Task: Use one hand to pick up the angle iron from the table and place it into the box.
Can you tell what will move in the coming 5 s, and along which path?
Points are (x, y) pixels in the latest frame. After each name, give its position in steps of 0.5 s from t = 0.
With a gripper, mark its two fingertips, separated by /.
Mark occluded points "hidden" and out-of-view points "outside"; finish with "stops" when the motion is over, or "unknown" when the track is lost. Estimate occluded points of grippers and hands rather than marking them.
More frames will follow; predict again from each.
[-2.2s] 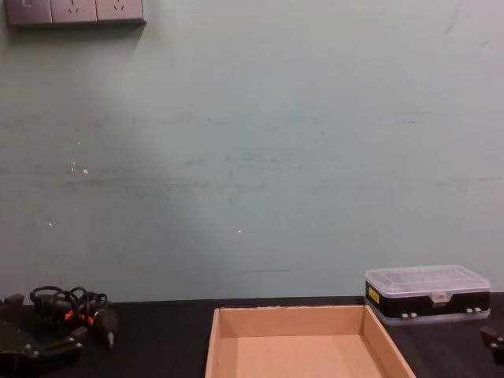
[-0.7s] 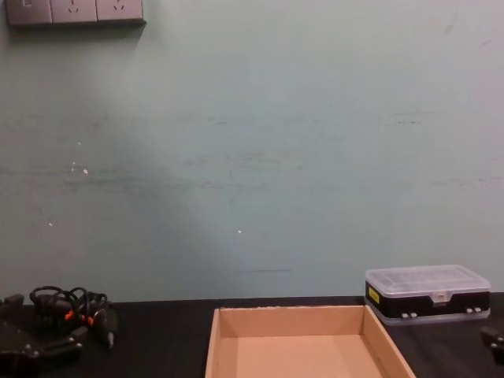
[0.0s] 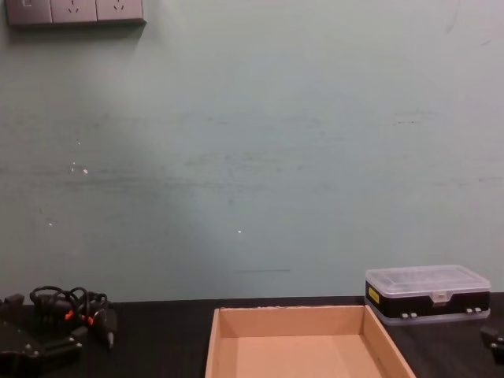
robot's right gripper: (488, 337)/outside (487, 332)/outside (494, 299)/outside (494, 343)/outside outside outside outside outside outside outside outside

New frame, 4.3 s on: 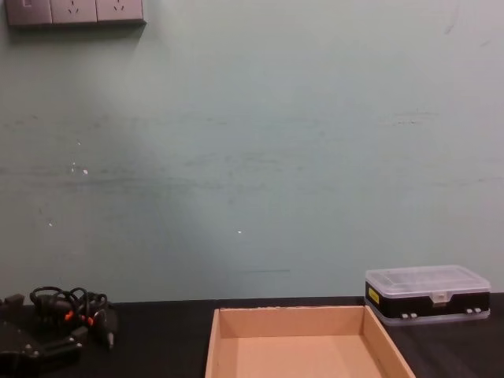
silver metal angle bracket: hidden hidden hidden (414, 303) (390, 306) (371, 332) (361, 352) (351, 372) stops
robot's right gripper: outside outside outside (413, 322)/(435, 304) (365, 299)/(386, 285) (341, 333)/(362, 318) (333, 353)/(353, 338) (329, 364)/(355, 344) (330, 347)/(373, 316) (352, 308)/(392, 273) (371, 331)/(398, 280)

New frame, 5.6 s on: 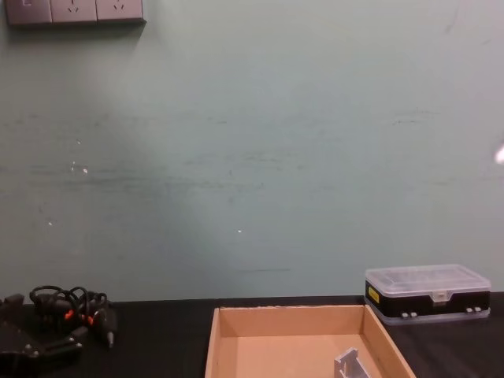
silver metal angle bracket: hidden hidden hidden hidden hidden hidden hidden hidden (343, 332) (321, 341) (298, 351)
robot's right gripper: outside outside outside outside outside outside outside outside (359, 317)/(364, 312) (326, 296)/(331, 292) (294, 324)/(299, 319)

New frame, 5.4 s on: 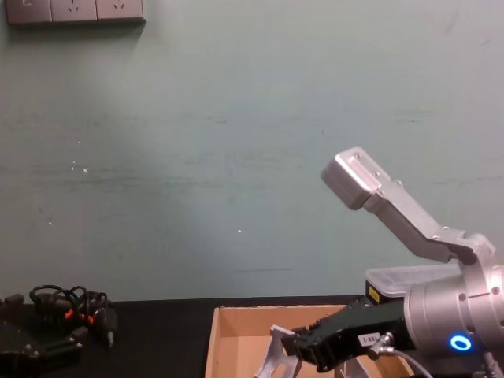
silver metal angle bracket: (280, 358) (287, 367) (299, 375) stops
robot's right gripper: (288, 345)/(292, 340) (292, 356)/(297, 351) (285, 362)/(306, 341) (279, 367)/(319, 329) (282, 337)/(326, 300) (284, 318)/(330, 278) outside/(301, 361) outside outside outside outside

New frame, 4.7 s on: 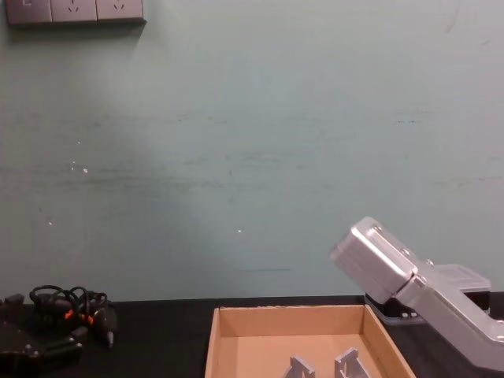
silver metal angle bracket: hidden hidden hidden hidden (303, 355) (339, 266) (322, 280) (304, 308) (302, 324) (307, 338) (310, 348)
robot's right gripper: outside outside outside outside (299, 350)/(305, 344) (334, 261)/(340, 257) (314, 273)/(320, 270) (294, 305)/(300, 302) (295, 323)/(300, 319) (300, 335)/(305, 331) (298, 342)/(308, 334)

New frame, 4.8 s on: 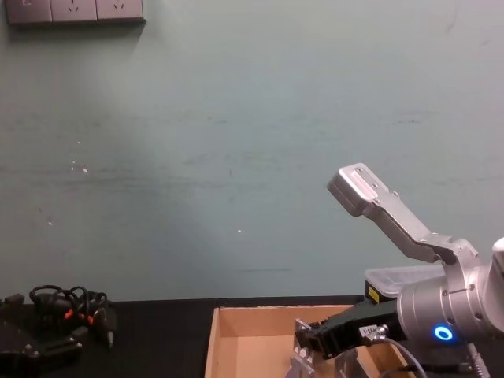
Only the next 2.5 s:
silver metal angle bracket: (310, 343) (310, 354) stops
robot's right gripper: (301, 339)/(306, 335) (294, 334)/(318, 318) (303, 297)/(347, 268) (374, 276)/(426, 242) (438, 291)/(497, 259) (436, 291)/(495, 260)

